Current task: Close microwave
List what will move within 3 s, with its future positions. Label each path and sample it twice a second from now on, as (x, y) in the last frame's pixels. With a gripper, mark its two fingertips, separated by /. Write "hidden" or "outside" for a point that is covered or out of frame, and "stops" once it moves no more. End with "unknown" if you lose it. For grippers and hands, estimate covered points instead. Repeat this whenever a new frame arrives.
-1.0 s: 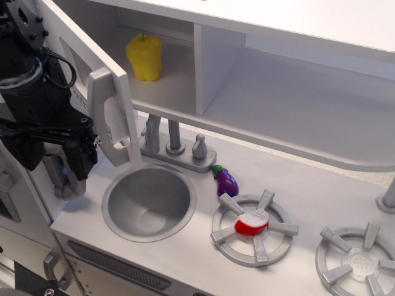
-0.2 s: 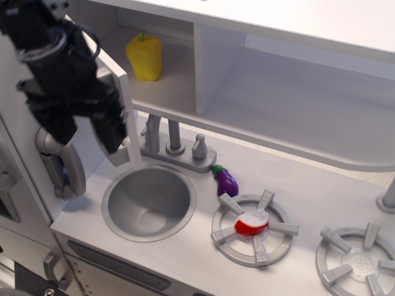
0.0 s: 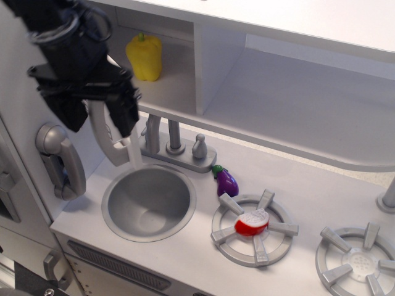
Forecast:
white microwave door with gray handle: (89, 81) (99, 76) (110, 69) (117, 62) (122, 57) stops
black robot gripper: (75, 131)/(125, 136) (98, 119)/(148, 125) (124, 114)/(172, 123) (144, 100)/(189, 110) (159, 89)/(203, 99) (154, 98)/(199, 109) (138, 108)/(185, 120)

